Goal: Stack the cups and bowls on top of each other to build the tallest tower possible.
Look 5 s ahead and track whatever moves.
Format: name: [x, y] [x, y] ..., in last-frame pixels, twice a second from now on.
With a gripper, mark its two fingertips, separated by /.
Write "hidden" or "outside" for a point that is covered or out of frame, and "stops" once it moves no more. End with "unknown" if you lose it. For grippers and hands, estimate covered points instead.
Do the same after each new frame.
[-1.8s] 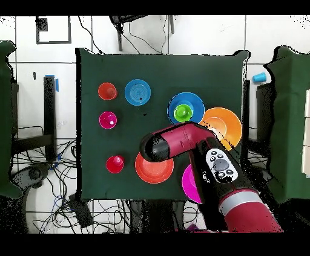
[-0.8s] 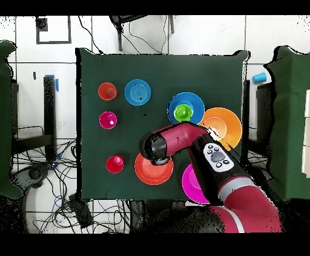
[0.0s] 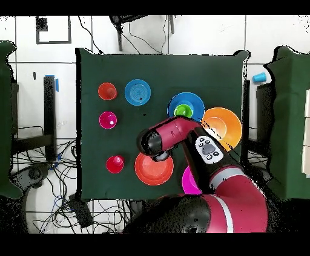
red bowl: [154, 167] [155, 166] [155, 166] [154, 165] [154, 161] [155, 149] [156, 146] [156, 146] [155, 147] [157, 148] [163, 146]
gripper: [158, 151]/[166, 147] [157, 150]/[165, 146] [160, 151]/[164, 149] [161, 151]/[164, 150] [161, 146]/[163, 145] [165, 135]/[167, 134] [166, 133]/[167, 132] [166, 134]/[167, 133] [166, 137]/[168, 136] [171, 139]/[172, 138] [178, 140]/[178, 140]

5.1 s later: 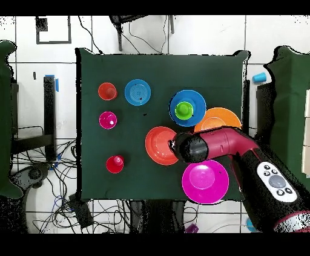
red bowl: [164, 145] [170, 143] [178, 143] [183, 135] [183, 124] [182, 118] [184, 114] [185, 111] [186, 112] [183, 114] [183, 115]
gripper: [180, 139]/[180, 139] [188, 138]/[188, 138] [197, 139]/[197, 139] [204, 131]/[204, 131] [205, 119]/[205, 119] [204, 114]/[204, 114] [205, 109]/[205, 109] [205, 106]/[205, 106] [206, 107]/[206, 107] [202, 110]/[202, 110] [202, 110]/[202, 110]

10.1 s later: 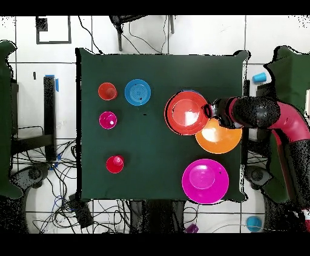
red bowl: [186, 113] [187, 114] [187, 114] [188, 114] [188, 114] [189, 114] [189, 114] [189, 114] [189, 114] [192, 116] [197, 118]
gripper: [205, 106]/[205, 106] [205, 107]/[205, 107] [206, 108]/[206, 108] [207, 107]/[207, 107] [207, 108]/[207, 108] [206, 106]/[206, 106] [207, 106]/[207, 106] [206, 106]/[206, 106] [207, 106]/[207, 106] [206, 106]/[208, 106] [204, 111]/[213, 108]

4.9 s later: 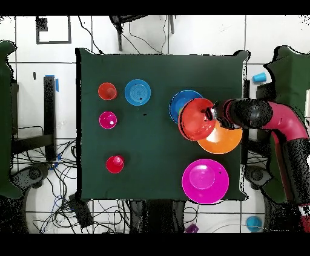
gripper: [204, 110]/[212, 107] [205, 112]/[213, 109] [205, 112]/[213, 110] [207, 113]/[215, 110] [211, 113]/[220, 109] [209, 113]/[218, 108] [200, 111]/[209, 106] [197, 110]/[206, 106] [199, 111]/[208, 106] [201, 110]/[211, 105] [198, 104]/[209, 98]

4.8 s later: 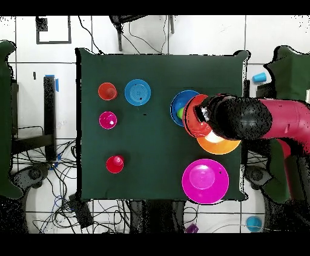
gripper: [201, 106]/[212, 101] [190, 100]/[201, 94] [170, 97]/[181, 91] [152, 99]/[163, 94] [155, 104]/[166, 100] [152, 104]/[162, 100] [156, 105]/[165, 102] [160, 105]/[170, 102] [161, 100]/[171, 97] [155, 99]/[166, 95] [156, 98]/[166, 94]

